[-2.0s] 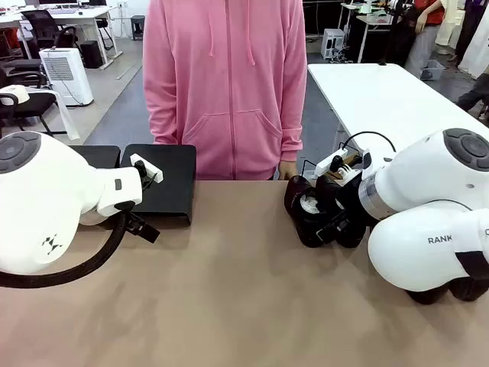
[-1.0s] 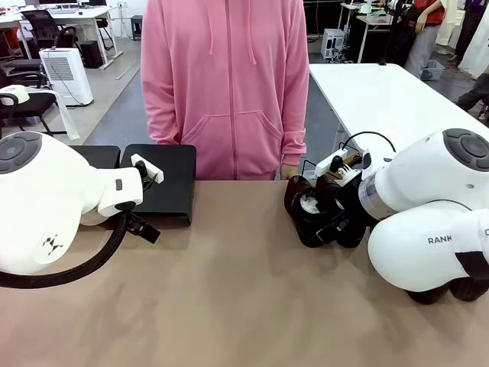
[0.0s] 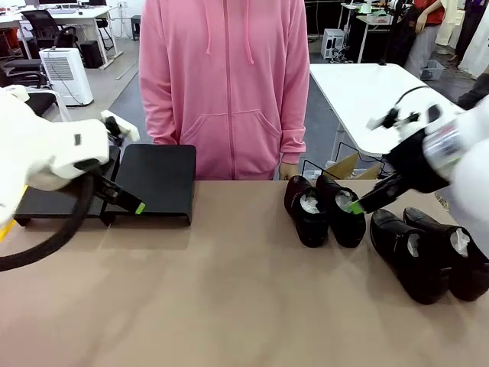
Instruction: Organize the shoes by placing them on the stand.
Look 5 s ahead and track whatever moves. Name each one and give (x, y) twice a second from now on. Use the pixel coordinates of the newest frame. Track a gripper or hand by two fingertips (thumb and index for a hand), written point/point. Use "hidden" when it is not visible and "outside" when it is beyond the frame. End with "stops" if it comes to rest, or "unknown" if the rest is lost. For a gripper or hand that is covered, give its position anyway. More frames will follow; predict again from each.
black leather shoe: (306, 211) (306, 211) (306, 211) (306, 211) (300, 204) (278, 166) (261, 131) (244, 116) (249, 111) (252, 107) (254, 101)
brown wooden shoe brush: hidden hidden hidden hidden hidden hidden hidden (206, 98) (232, 96) stops
hand on the left: outside outside outside outside outside outside outside (208, 85)/(205, 91) (238, 85)/(238, 82) (244, 85)/(245, 80) (240, 84)/(242, 80)
hand on the right: (280, 180)/(288, 185) (285, 176)/(298, 181) (290, 171)/(307, 177) (291, 178)/(316, 183) (282, 187)/(315, 192) (267, 145)/(291, 152) (257, 110)/(274, 125) (250, 97)/(249, 129) (258, 93)/(253, 128) (264, 91)/(255, 124) (267, 89)/(255, 120)
robot's left gripper: (138, 207)/(109, 190) (79, 196)/(58, 189) (71, 199)/(50, 194) (66, 199)/(45, 194) stops
robot's right gripper: (384, 188)/(360, 205) (446, 188)/(432, 202) (470, 187)/(455, 198) (472, 187)/(456, 198) (472, 187)/(456, 198) (472, 187)/(455, 198) outside/(465, 179) outside/(465, 182) (465, 189)/(431, 207) (459, 208)/(424, 224) (458, 219)/(435, 227)

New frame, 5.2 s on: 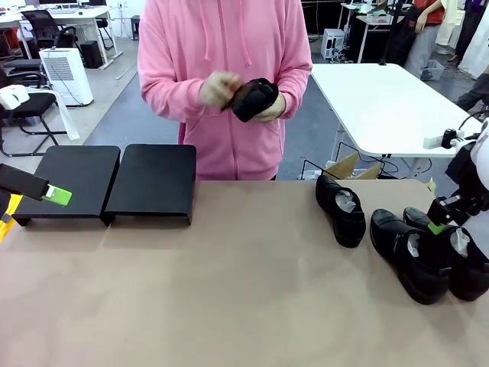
black leather shoe: (410, 255) (410, 255) (410, 255) (410, 255) (410, 255) (410, 255) (408, 230) (407, 198) (404, 174) (397, 180) (340, 235)
black leather shoe: (254, 99) (257, 100) (256, 100) (249, 100) (248, 108) (252, 123) (253, 128) (252, 130) (252, 132) (253, 130) (253, 104)
brown wooden shoe brush: (235, 95) (235, 99) (233, 102) (228, 104) (232, 106) (241, 109) (245, 110) (248, 110) (250, 111) (244, 116) (233, 106)
hand on the left: (239, 84)/(241, 80) (236, 88)/(239, 85) (233, 91)/(235, 92) (229, 92)/(229, 100) (235, 95)/(239, 103) (248, 99)/(260, 103) (252, 100)/(265, 104) (253, 101)/(267, 105) (254, 102)/(267, 108) (251, 108)/(260, 115) (234, 94)/(236, 107)
hand on the right: (269, 89)/(254, 118) (272, 89)/(257, 118) (270, 94)/(258, 119) (262, 104)/(256, 120) (261, 106)/(260, 121) (264, 103)/(265, 120) (265, 103)/(269, 122) (265, 104)/(271, 125) (265, 105)/(273, 128) (263, 106)/(272, 127) (269, 112)/(266, 122)
robot's right gripper: (456, 224)/(434, 229) (449, 231)/(427, 234) (443, 247)/(422, 249) (443, 254)/(422, 257) (442, 259)/(421, 262) (437, 262)/(423, 264) (432, 263)/(431, 263) (436, 228)/(435, 228) (423, 189)/(421, 189) (424, 195)/(422, 195) (360, 252)/(358, 252)

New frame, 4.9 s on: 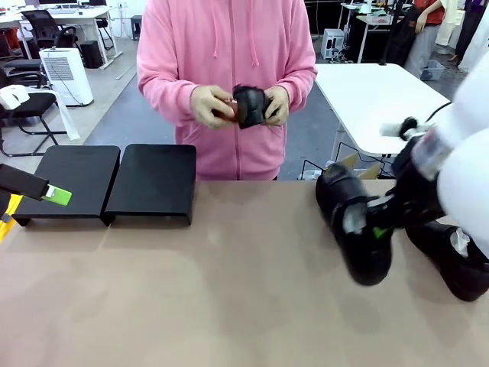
black leather shoe: (355, 224) (280, 277) (258, 291) (250, 295) (242, 299) stops
black leather shoe: (250, 106) (266, 99) (275, 97) (282, 96) (289, 96) (293, 96) (289, 98) (285, 101) (284, 103) (289, 104) (303, 105)
brown wooden shoe brush: (230, 109) (243, 90) (250, 85) (254, 84) (259, 83) (260, 86) (269, 83) (277, 78) (282, 77) (285, 82) (274, 98)
hand on the left: (231, 97)/(233, 114) (244, 81)/(250, 81) (251, 76)/(259, 72) (257, 74)/(266, 69) (262, 72)/(273, 66) (267, 75)/(276, 70) (277, 70)/(288, 65) (284, 66)/(296, 61) (288, 66)/(300, 62) (290, 70)/(303, 66) (279, 88)/(290, 87)
hand on the right: (266, 115)/(264, 124) (282, 98)/(275, 117) (287, 91)/(276, 115) (288, 86)/(274, 115) (289, 81)/(272, 115) (295, 79)/(280, 122) (298, 80)/(287, 126) (297, 82)/(288, 126) (296, 83)/(288, 128) (299, 83)/(293, 128) (309, 85)/(305, 128)
robot's left gripper: (66, 200)/(45, 194) (66, 200)/(45, 194) (66, 200)/(45, 194) (66, 200)/(45, 194) (66, 200)/(45, 194) (66, 200)/(45, 194) (69, 200)/(48, 194) (174, 232)/(141, 225) (234, 306)/(192, 290) (237, 298)/(194, 283) (287, 312)/(241, 295)
robot's right gripper: (377, 239)/(375, 238) (297, 300)/(295, 300) (261, 310)/(259, 310) (269, 312)/(251, 310) (280, 287)/(240, 282) (283, 289)/(240, 283) (285, 286)/(241, 280) (369, 205)/(326, 185) (478, 205)/(429, 178) (474, 205)/(424, 177) (473, 204)/(424, 177)

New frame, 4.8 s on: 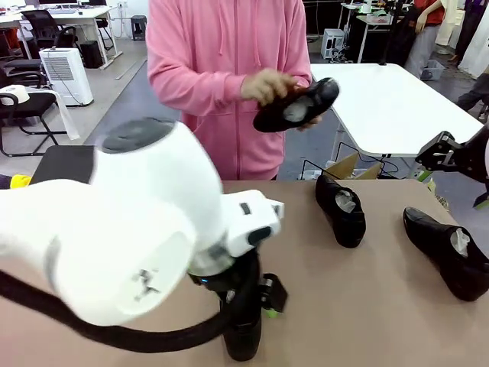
black leather shoe: (240, 300) (240, 300) (240, 300) (240, 300) (240, 300) (243, 304) (158, 259) (113, 203) (113, 166) (123, 157) (125, 162)
black leather shoe: (296, 106) (312, 104) (315, 108) (308, 100) (312, 95) (309, 102) (299, 110) (290, 114) (293, 114) (299, 112) (297, 105)
brown wooden shoe brush: (281, 93) (263, 105) (262, 106) (275, 93) (287, 93) (280, 89) (274, 96) (280, 94) (276, 98) (268, 103) (272, 100)
hand on the left: (285, 83)/(296, 81) (270, 96)/(280, 95) (265, 96)/(276, 94) (274, 83)/(284, 84) (290, 80)/(296, 92) (279, 77)/(291, 76) (281, 84)/(292, 81) (288, 82)/(300, 80) (283, 86)/(295, 85) (274, 92)/(285, 94) (277, 88)/(285, 95)
hand on the right: (302, 85)/(300, 128) (319, 86)/(313, 128) (316, 87)/(309, 131) (307, 83)/(287, 112) (303, 86)/(281, 123) (306, 85)/(282, 114) (298, 91)/(293, 130) (294, 94)/(293, 135) (299, 95)/(293, 135) (302, 94)/(293, 134) (299, 91)/(286, 128)
robot's left gripper: (273, 310)/(228, 293) (287, 305)/(241, 294) (289, 308)/(251, 303) (276, 307)/(252, 304) (262, 306)/(257, 305) (265, 314)/(263, 314) (210, 294)/(207, 293) (113, 200)/(110, 200) (134, 165)/(132, 165) (131, 164)/(129, 164) (135, 172)/(134, 171)

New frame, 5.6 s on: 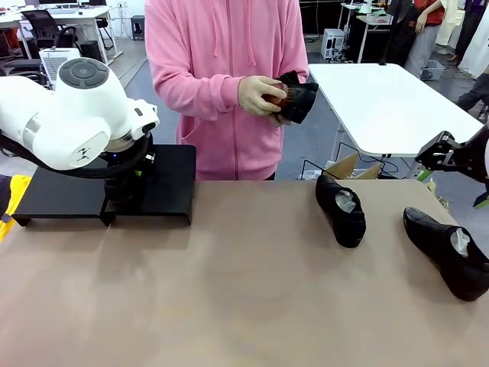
black leather shoe: (294, 97) (294, 116) (287, 125) (290, 163) (298, 199) (301, 213) stops
black leather shoe: (341, 211) (341, 211) (341, 211) (341, 211) (341, 211) (341, 211) (341, 211) (341, 211) (341, 211) (326, 174) (312, 137)
brown wooden shoe brush: (277, 96) (219, 110) (210, 121) (212, 124) (216, 126) (219, 128) (212, 127) (210, 129) (211, 129) (216, 129) (220, 129)
hand on the left: (280, 83)/(286, 96) (221, 99)/(224, 114) (212, 110)/(215, 126) (215, 114)/(216, 131) (219, 116)/(219, 133) (222, 117)/(223, 135) (213, 117)/(215, 135) (211, 119)/(214, 136) (212, 120)/(215, 138) (218, 120)/(219, 138) (223, 119)/(224, 138)
hand on the right: (295, 86)/(277, 121) (303, 88)/(278, 128) (291, 100)/(278, 132) (287, 141)/(304, 159) (291, 179)/(318, 191) (298, 193)/(320, 201) (290, 175)/(310, 188) (279, 163)/(282, 168) (309, 161)/(318, 161) (309, 139)/(306, 152) (309, 116)/(295, 143)
robot's left gripper: (140, 172)/(135, 171) (149, 167)/(127, 163) (149, 164)/(122, 161) (151, 164)/(126, 161) (169, 163)/(141, 162) (205, 225)/(173, 225) (194, 251)/(164, 251) (198, 256)/(168, 255) stops
robot's right gripper: (473, 204)/(424, 177) (473, 204)/(424, 177) (473, 204)/(424, 177) (473, 204)/(424, 177) (473, 204)/(424, 177) (473, 205)/(423, 178) (487, 236)/(430, 215) outside/(467, 251) outside/(465, 253) outside/(463, 253) (475, 234)/(438, 240)

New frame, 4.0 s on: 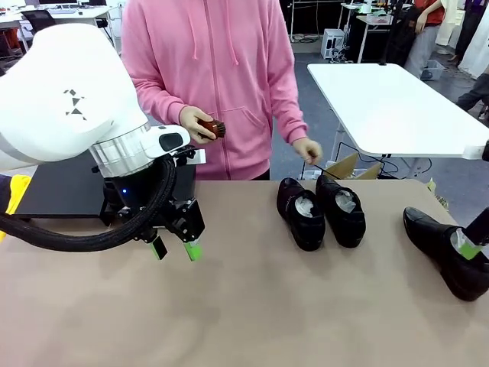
black leather shoe: (449, 253) (449, 253) (449, 253) (449, 253) (449, 253) (449, 253) (449, 253) (445, 244) (426, 237) (393, 255) (370, 266)
black leather shoe: (341, 211) (326, 174) (312, 137) (265, 104) (252, 105) (244, 106) (246, 98) (253, 91) (263, 89) (263, 89) (258, 89)
brown wooden shoe brush: (211, 129) (216, 129) (220, 129) (214, 128) (205, 132) (219, 80) (233, 87) (233, 88) (240, 84) (249, 76) (240, 81)
hand on the left: (212, 120)/(215, 138) (218, 120)/(219, 138) (223, 119)/(224, 138) (216, 119)/(217, 137) (206, 124)/(208, 142) (221, 67)/(224, 60) (237, 74)/(243, 70) (235, 75)/(241, 72) (245, 71)/(250, 66) (254, 63)/(261, 58) (241, 71)/(247, 67)
hand on the right: (309, 161)/(318, 161) (309, 139)/(306, 152) (309, 116)/(295, 143) (282, 106)/(259, 125) (273, 104)/(251, 125) (259, 89)/(248, 124) (259, 95)/(251, 118) (259, 106)/(254, 112) (266, 106)/(259, 111) (267, 106)/(261, 112) (267, 102)/(264, 109)
robot's right gripper: outside/(465, 253) outside/(463, 253) (475, 234)/(438, 240) (472, 243)/(435, 249) (465, 256)/(430, 261) (452, 254)/(433, 256) (443, 257)/(441, 257) (444, 244)/(443, 244) (398, 245)/(396, 245) (384, 254)/(383, 254) (370, 252)/(368, 251)

